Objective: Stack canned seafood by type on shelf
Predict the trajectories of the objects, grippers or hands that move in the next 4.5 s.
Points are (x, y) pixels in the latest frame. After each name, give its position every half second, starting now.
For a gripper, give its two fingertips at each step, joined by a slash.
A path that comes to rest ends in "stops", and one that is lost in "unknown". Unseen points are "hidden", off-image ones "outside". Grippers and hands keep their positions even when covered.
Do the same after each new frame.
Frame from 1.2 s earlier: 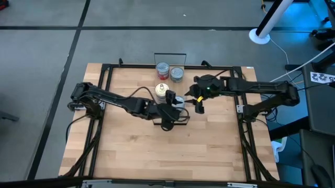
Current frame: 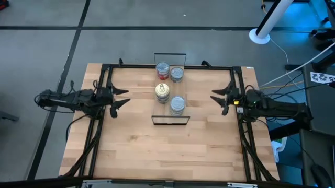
robot's left gripper: (129, 91)/(131, 99) (132, 98)/(132, 105) (133, 104)/(132, 112) stops
robot's right gripper: (211, 95)/(212, 90) (206, 102)/(208, 97) (206, 104)/(207, 99) (206, 104)/(207, 99) (206, 104)/(207, 99) (209, 100)/(211, 95) stops

